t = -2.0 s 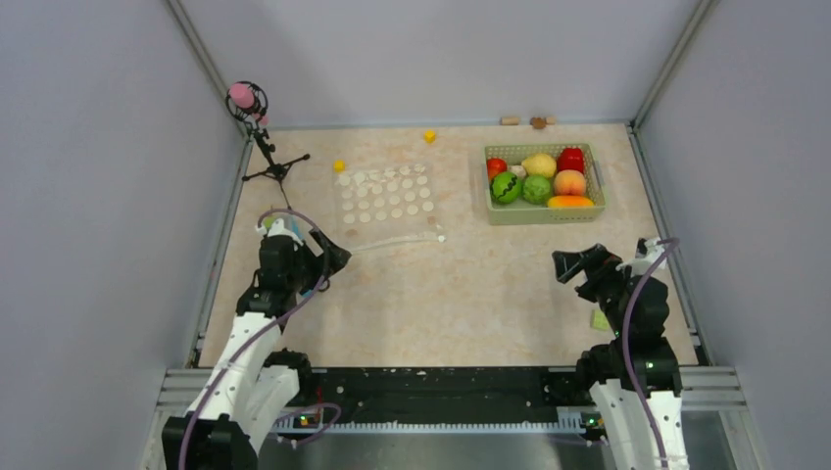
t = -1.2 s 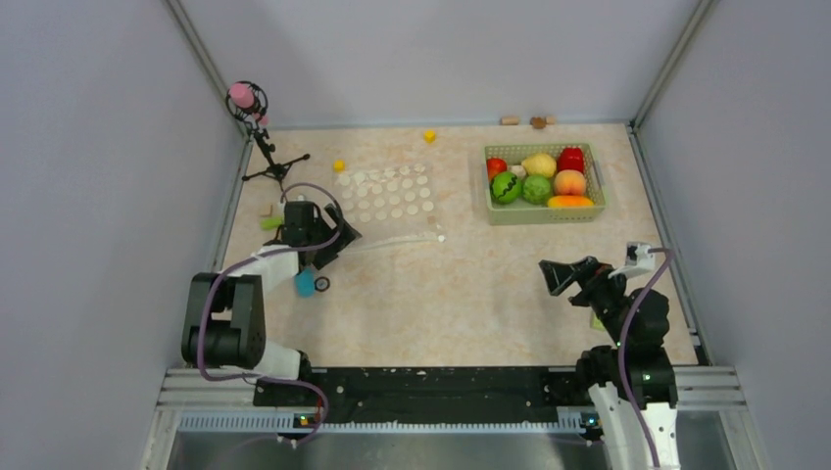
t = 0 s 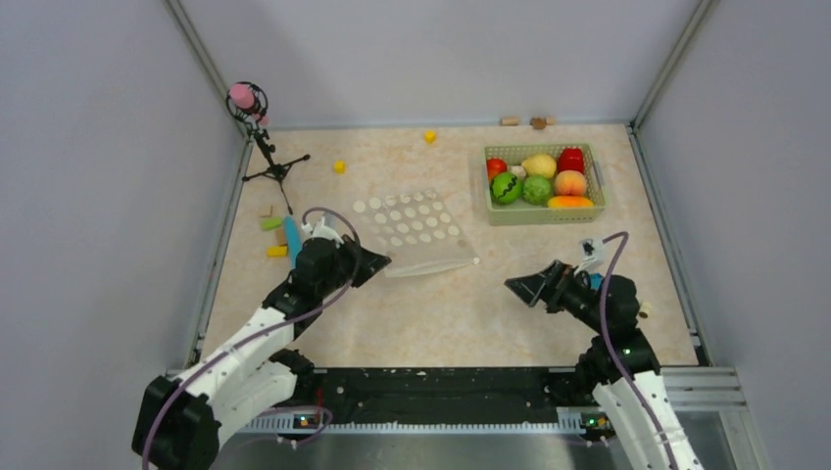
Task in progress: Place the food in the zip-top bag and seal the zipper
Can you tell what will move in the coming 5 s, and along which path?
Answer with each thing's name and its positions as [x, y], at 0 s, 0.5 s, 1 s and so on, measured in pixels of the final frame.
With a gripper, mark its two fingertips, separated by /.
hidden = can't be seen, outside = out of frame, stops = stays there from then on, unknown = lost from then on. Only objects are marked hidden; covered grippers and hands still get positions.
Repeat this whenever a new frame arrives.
clear dotted zip-top bag: [414, 232] [396, 243] [396, 248] [401, 253] [406, 247] [428, 245] [443, 249] [434, 247] [422, 244] [415, 250] [411, 252]
robot's left gripper: [388, 258]/[388, 258] [378, 273]/[378, 273] [385, 282]/[385, 282] [390, 289]/[390, 289] [367, 283]/[392, 267] [366, 247]/[397, 244] [401, 258]/[424, 266] [408, 258]/[432, 260] [416, 255]/[419, 255] [379, 253]/[379, 253] [376, 260]/[376, 260]
robot's right gripper: [506, 280]/[525, 283] [451, 306]/[477, 309] [430, 272]/[448, 281] [430, 272]/[435, 275] [422, 253]/[422, 253] [439, 232]/[440, 232] [441, 232]/[442, 232] [428, 236]/[428, 235] [433, 237]/[433, 237] [466, 247]/[467, 247] [456, 257]/[463, 255]

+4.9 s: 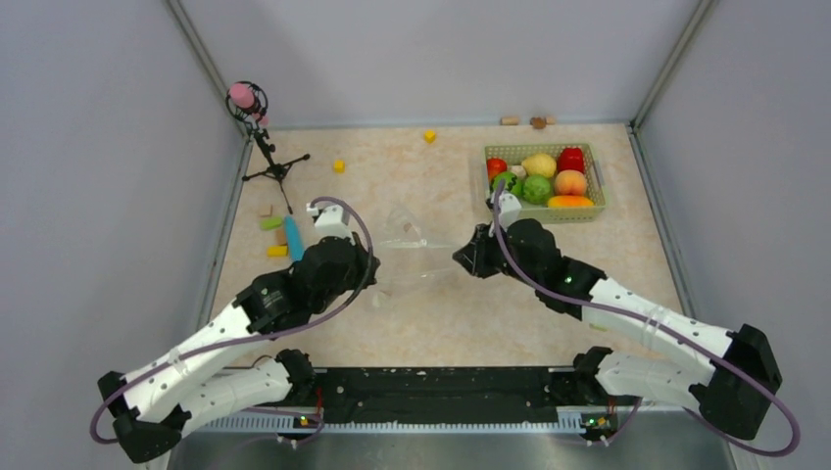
clear dotted zip-top bag: [413, 253] [395, 247] [388, 243] [388, 244] [389, 245] [392, 247] [393, 249] [395, 252] [396, 254] [389, 256] [387, 257]
pale green plastic basket: [543, 183] [543, 183] [543, 183] [543, 183] [541, 184] [538, 184] [521, 210] [501, 241] stops
striped toy watermelon: [506, 187] [506, 187] [506, 187] [506, 187] [504, 187] [503, 188] [488, 223] [484, 242] [422, 249] [402, 251] [389, 257]
bumpy light green round fruit: [536, 190] [536, 190] hidden hidden hidden hidden hidden hidden hidden [499, 248] hidden
small white garlic bulb: [517, 171] [517, 171] hidden hidden hidden hidden hidden hidden hidden [473, 240] hidden
red-orange toy carrot: [496, 170] [496, 170] [496, 170] [496, 170] [493, 169] [490, 169] [471, 200] [448, 237] stops
yellow toy lemon: [539, 165] [539, 165] [539, 165] [539, 165] [542, 166] [542, 166] [525, 192] hidden [491, 222] stops
red bell pepper: [571, 161] [571, 161] [571, 161] [571, 161] [571, 162] [569, 162] [551, 185] [523, 210] stops
toy peach: [570, 183] [570, 183] [570, 183] [570, 183] [569, 185] [566, 186] [553, 210] [531, 235] stops
oblong orange mango: [570, 203] [570, 203] [570, 203] hidden hidden hidden hidden hidden [538, 258] stops
robot's right gripper: [456, 254]/[460, 252] [431, 241]/[461, 226] [492, 187]/[531, 192] [493, 174]/[527, 184] [493, 182]/[524, 196] [492, 183]/[517, 197] [475, 216]/[502, 226] [466, 232]/[496, 240] [407, 254]/[430, 243] [379, 246]/[413, 240] [372, 244]/[411, 238]

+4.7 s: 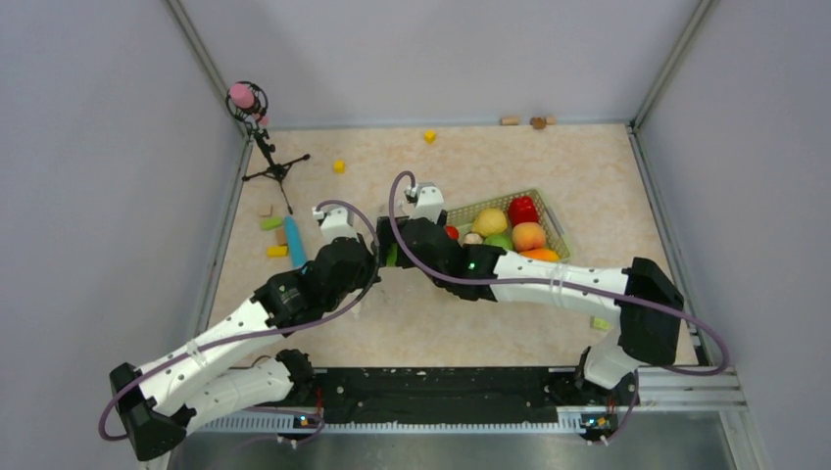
striped toy watermelon: [393, 252] [385, 262] [377, 273] stops
small white garlic bulb: [473, 240] hidden hidden [473, 240] [473, 240] [472, 240] [471, 238] [472, 236] [476, 233] [465, 249] [460, 256]
robot's right gripper: [372, 244]/[411, 238] [376, 247]/[414, 238] [430, 234]/[469, 231] [485, 239]/[523, 248] [483, 242]/[521, 250] [478, 243]/[512, 250] [485, 242]/[510, 249] [491, 231]/[512, 238] [490, 228]/[515, 234] [475, 250]/[506, 252] [469, 252]/[503, 251]

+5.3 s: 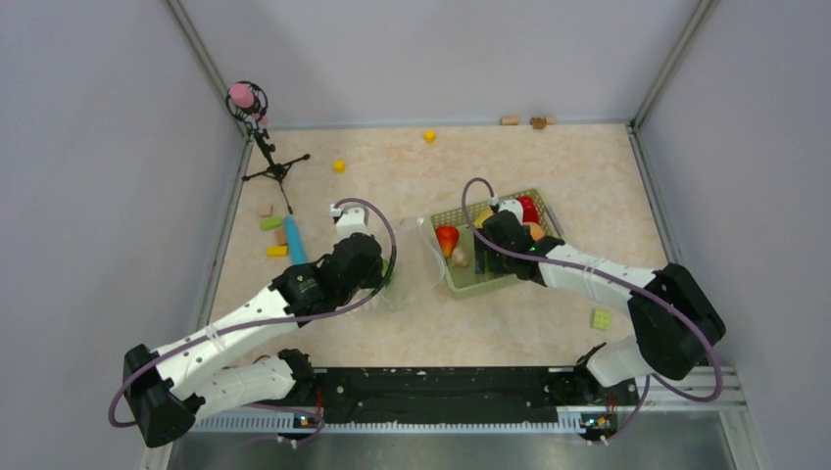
bumpy light green round fruit: [495, 258] [491, 230] [453, 237] [404, 259] [393, 259] [402, 273] stops
robot's right gripper: [479, 263]/[508, 261] [486, 244]/[501, 244] [440, 262]/[449, 256] [399, 279]/[410, 273] [382, 262]/[413, 256] [388, 259]/[423, 245] [459, 238]/[495, 237] [459, 255]/[494, 256] [449, 261]/[479, 261] [454, 260]/[473, 261] [461, 260]/[475, 261]

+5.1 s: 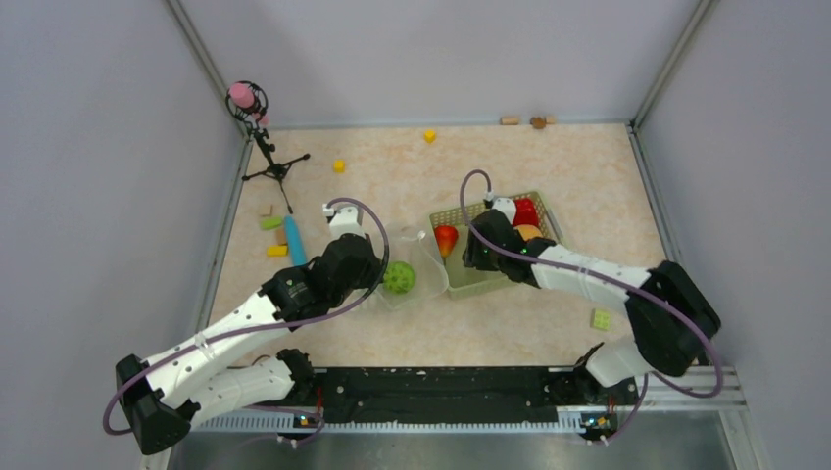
small white garlic bulb: hidden hidden [404, 253] hidden hidden [384, 254] stops
robot's right gripper: [466, 256]/[480, 257] [448, 261]/[457, 256] [394, 263]/[404, 256] [381, 245]/[404, 240] [380, 257]/[413, 248] [417, 266]/[447, 253] [473, 253]/[507, 262] [459, 229]/[492, 242] [440, 227]/[471, 237] [435, 230]/[460, 237] [445, 237]/[464, 243]

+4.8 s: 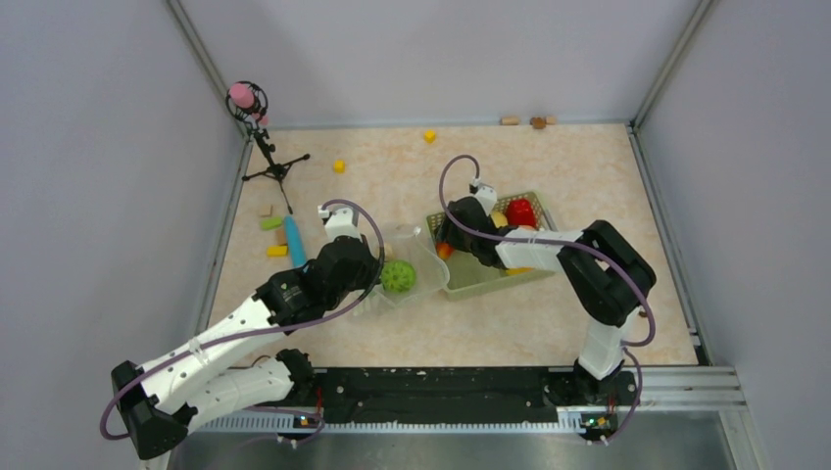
red-orange toy carrot: [445, 243] [457, 256] [419, 263] [405, 250] hidden hidden [378, 245] [378, 245] [378, 245] [373, 247] [367, 249]
robot's right gripper: [438, 232]/[456, 238] [459, 238]/[476, 243] [409, 253]/[422, 244] [388, 247]/[407, 238] [389, 227]/[410, 223] [372, 229]/[406, 221] [387, 233]/[422, 217] [458, 230]/[497, 228] [476, 246]/[509, 225] [484, 246]/[496, 213] [485, 239]/[495, 208]

